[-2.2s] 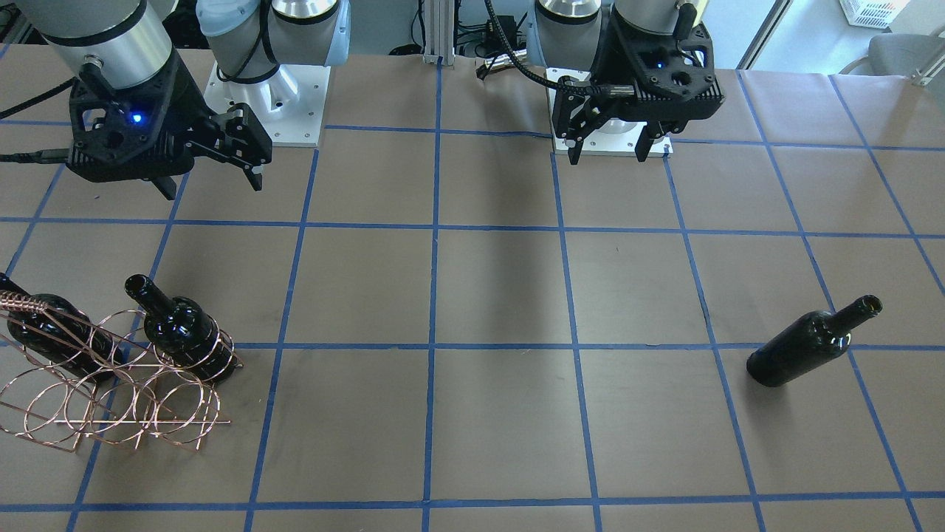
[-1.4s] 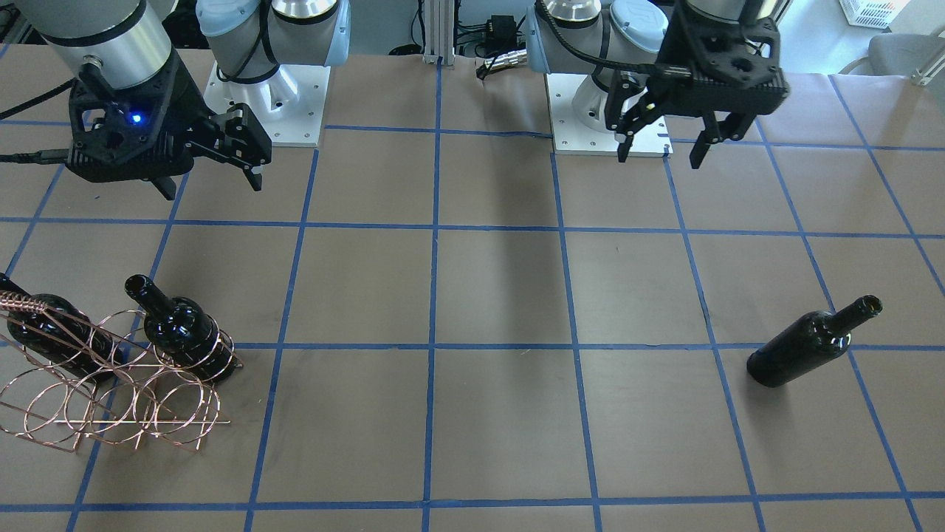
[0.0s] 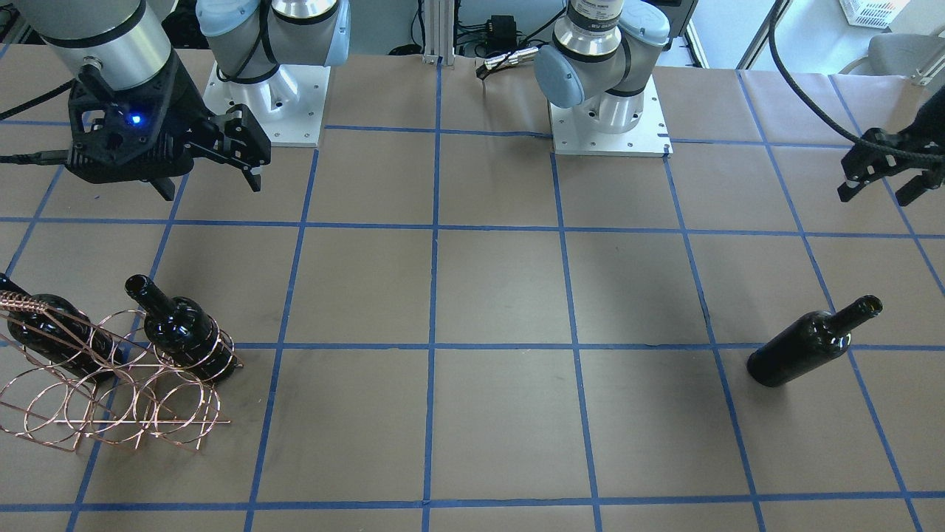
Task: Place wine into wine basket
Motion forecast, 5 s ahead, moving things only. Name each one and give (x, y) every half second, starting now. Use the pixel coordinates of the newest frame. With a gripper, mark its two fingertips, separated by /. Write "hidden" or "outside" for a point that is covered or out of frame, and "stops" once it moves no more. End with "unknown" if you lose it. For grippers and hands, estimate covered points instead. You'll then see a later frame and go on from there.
dark wine bottle: (806, 344) (806, 344) (806, 344) (806, 344) (806, 344) (806, 343) (808, 336) (809, 330) (730, 288) (602, 243) (517, 219)
robot's left gripper: (893, 199)/(839, 195) (901, 255)/(850, 250) (879, 284)/(830, 279) (882, 302)/(837, 297) (872, 305)/(838, 301) (872, 307)/(840, 304) (872, 316)/(841, 312) (868, 309)/(844, 307) (813, 242)/(789, 242) (619, 195)/(596, 199) (530, 168)/(509, 173)

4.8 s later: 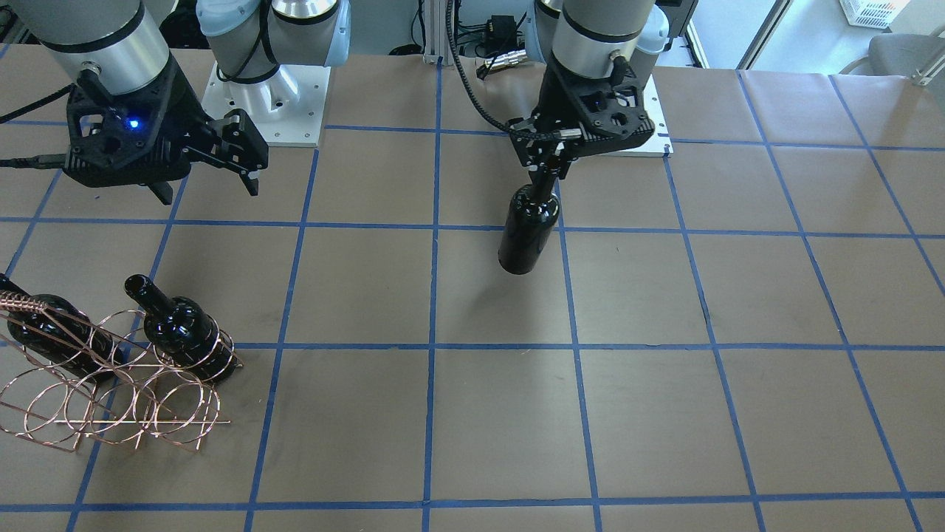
dark wine bottle: (530, 223) (502, 214) (504, 216) stops
robot's left gripper: (559, 177)/(537, 181) (517, 168)/(497, 172) (520, 173)/(500, 177) (524, 176)/(504, 181) (522, 182)/(502, 187) (526, 181)/(497, 189) (578, 158)/(515, 170) (694, 144)/(622, 145) (721, 136)/(644, 133) (716, 150)/(638, 144) (728, 147)/(649, 144)
robot's right gripper: (253, 192)/(174, 199) (253, 192)/(173, 200) (252, 196)/(172, 203) (250, 199)/(170, 207) (252, 199)/(172, 207) (252, 198)/(173, 206) (252, 198)/(172, 206) (260, 196)/(182, 203) (333, 189)/(256, 193) (441, 172)/(369, 179) (514, 169)/(450, 173)

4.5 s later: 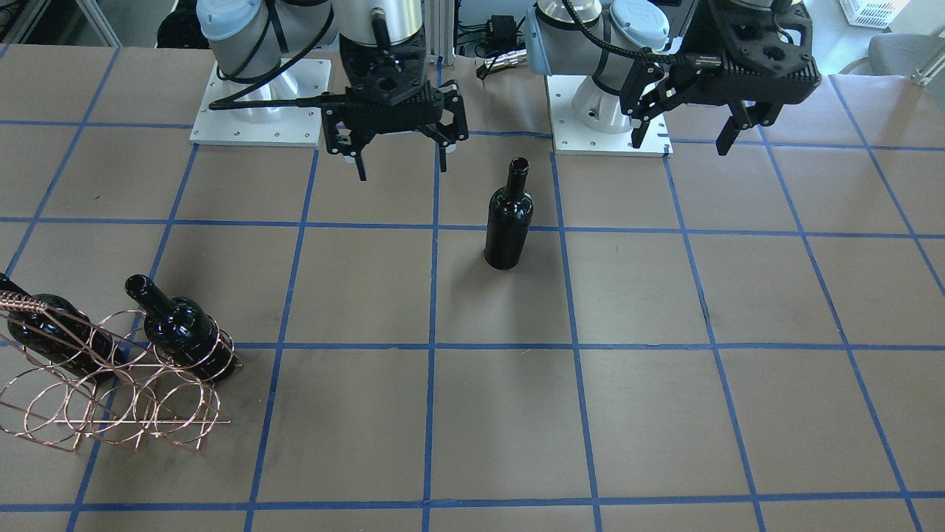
dark wine bottle: (508, 222) (508, 222) (508, 222) (508, 222) (508, 222) (508, 222) (507, 222) (503, 229) (498, 235) (487, 241) (351, 248)
robot's left gripper: (715, 150)/(637, 144) (728, 147)/(649, 144) (735, 148)/(656, 142) (751, 157)/(674, 145) (762, 159)/(686, 147) (763, 155)/(686, 144) (760, 151)/(684, 141) (757, 148)/(682, 138) stops
robot's right gripper: (437, 173)/(364, 180) (512, 169)/(447, 172) (540, 175)/(479, 175) (544, 182)/(485, 181) (547, 184)/(490, 183) (543, 190)/(491, 187) (538, 190)/(496, 186) (536, 188)/(500, 186) (528, 191)/(508, 189) (504, 205)/(483, 206) (384, 216)/(358, 218)

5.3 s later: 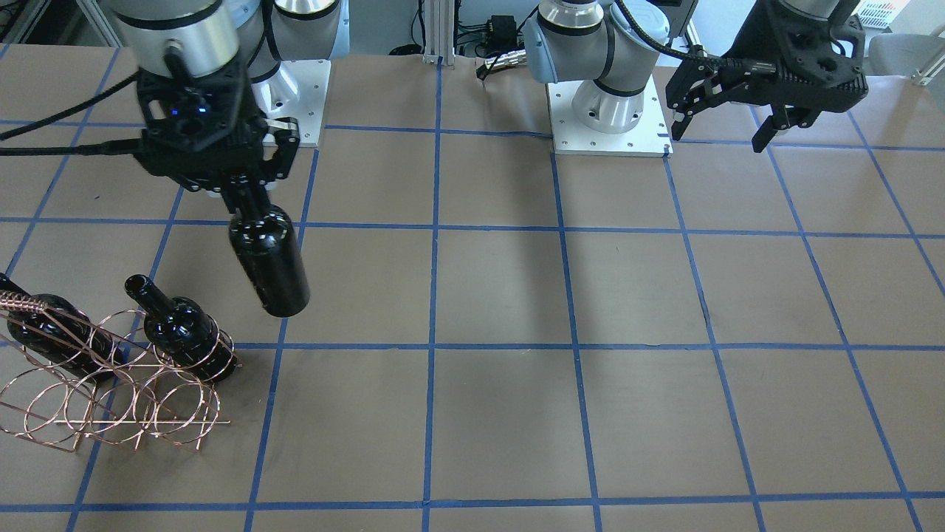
dark wine bottle: (266, 253) (199, 219) (134, 189) (89, 218) (48, 245) (56, 261) (63, 277) (70, 293) (77, 303) (83, 308) (88, 313)
robot's right gripper: (274, 205)/(245, 209) (182, 153)/(152, 158) (102, 137)/(70, 142) outside outside (4, 212)/outside (31, 244)/outside (29, 259)/outside (34, 264)/(3, 274) (42, 270)/(12, 279) (49, 278)/(19, 287)

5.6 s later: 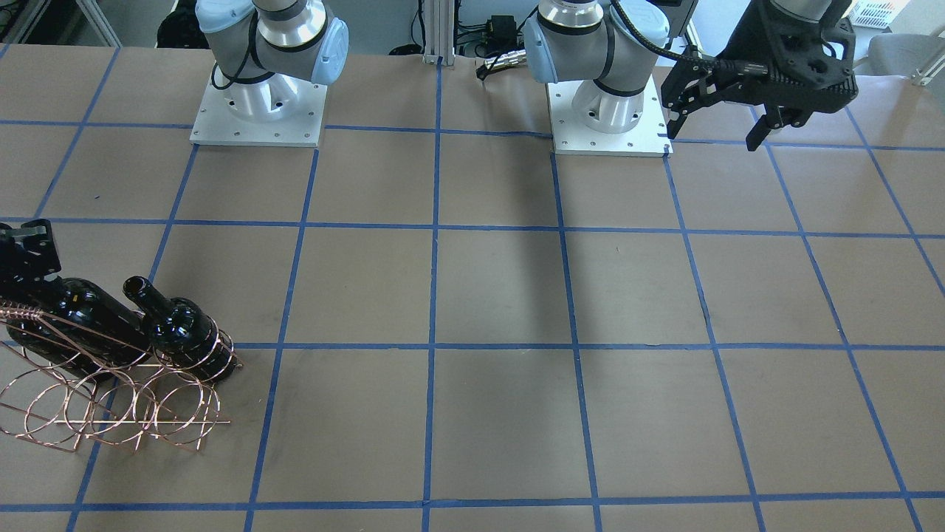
dark wine bottle: (94, 319) (99, 322) (104, 326) (110, 329) stops
robot's left gripper: (745, 146)/(672, 136) (743, 146)/(670, 136) (741, 146)/(669, 135) (741, 146)/(669, 135) (741, 145)/(669, 135) (741, 145)/(669, 134) (741, 145)/(669, 134) (741, 145)/(669, 134) (740, 144)/(668, 136) (740, 140)/(667, 142) (747, 162)/(666, 166)
robot's right gripper: (55, 288)/(26, 297) (60, 292)/(32, 301) (71, 295)/(43, 305) (80, 304)/(53, 313) (84, 305)/(57, 314) (96, 301)/(70, 311) (104, 290)/(50, 308) (81, 241)/outside (104, 197)/(8, 199) (214, 199)/(127, 202) (232, 199)/(147, 204)

